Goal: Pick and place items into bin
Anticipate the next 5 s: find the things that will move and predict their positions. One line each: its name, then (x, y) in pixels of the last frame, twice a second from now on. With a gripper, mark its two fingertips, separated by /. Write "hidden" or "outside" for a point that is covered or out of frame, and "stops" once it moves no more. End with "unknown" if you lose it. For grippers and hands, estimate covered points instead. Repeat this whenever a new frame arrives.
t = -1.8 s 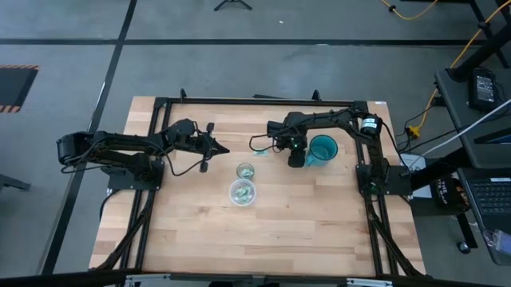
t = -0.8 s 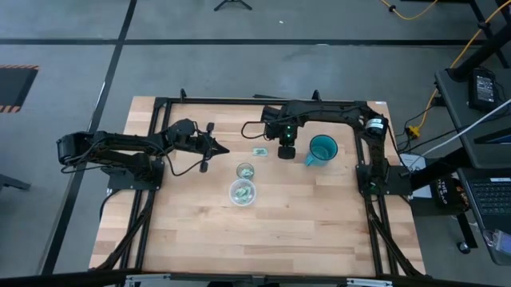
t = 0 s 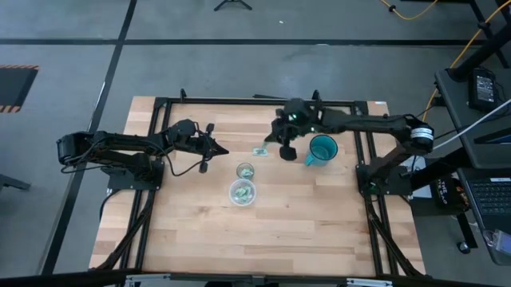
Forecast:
green wrapped candy: (264, 144) (259, 154) (252, 162) (247, 167) (245, 170) stops
robot's right gripper: (266, 141)/(266, 141) (262, 154)/(262, 154) (256, 161)/(256, 161) (251, 163)/(251, 163) (247, 164)/(247, 164) (247, 167)/(247, 167) (247, 168)/(247, 167) (246, 172)/(246, 167) (241, 176)/(241, 169) (254, 158)/(255, 155) (271, 153)/(271, 153)

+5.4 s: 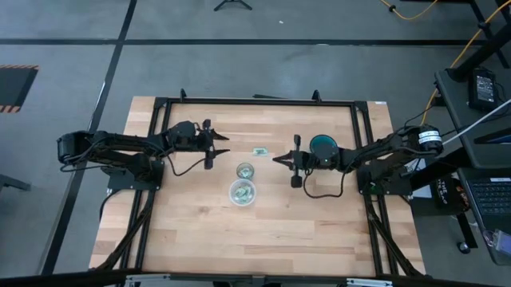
green wrapped candy: (259, 151) (259, 151) (259, 151) (259, 151) (259, 151) (259, 151) (258, 150) (254, 147) (248, 143) (245, 166) (246, 186)
robot's left gripper: (230, 141)/(230, 150) (237, 137)/(237, 147) (248, 135)/(247, 145) (255, 139)/(252, 148) (258, 145)/(256, 153) (257, 146)/(255, 153) (255, 149)/(255, 149) (250, 143)/(250, 143) (244, 142)/(244, 142) (236, 162)/(236, 162) (240, 183)/(240, 183)
robot's right gripper: (272, 160)/(272, 160) (275, 153)/(275, 153) (275, 152)/(275, 152) (275, 150)/(275, 150) (275, 150)/(275, 150) (275, 150)/(275, 150) (275, 150)/(275, 150) (276, 151)/(276, 151) (275, 153)/(275, 152) (275, 153)/(275, 153) (275, 157)/(275, 157)

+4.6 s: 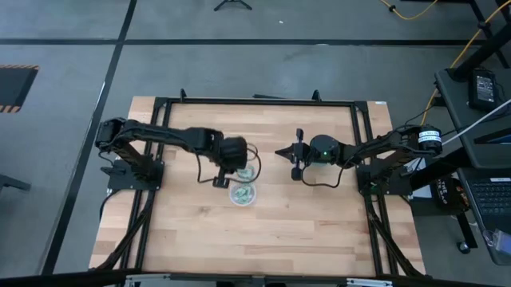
green wrapped candy: (244, 171) (246, 190) (247, 195) (244, 193) stops
robot's left gripper: (237, 168)/(237, 169) (242, 186)/(242, 186) (240, 191)/(240, 191) (238, 190)/(238, 190) (239, 187)/(238, 191) (238, 182)/(237, 184) (227, 170)/(227, 170) (216, 162)/(216, 162) (209, 158)/(209, 158) (204, 153)/(204, 153) (202, 151)/(202, 151)

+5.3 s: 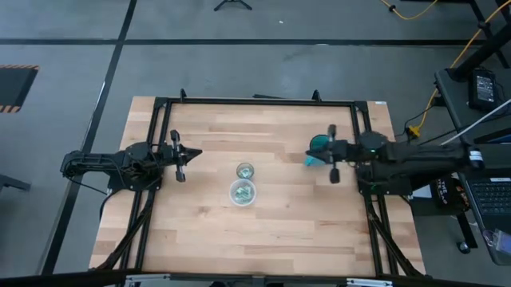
robot's right gripper: (304, 154)/(304, 153) (316, 162)/(316, 162) (315, 164)/(315, 164) (315, 165)/(315, 165) (315, 165)/(315, 164) (315, 165)/(315, 164) (320, 177)/(320, 176) stops

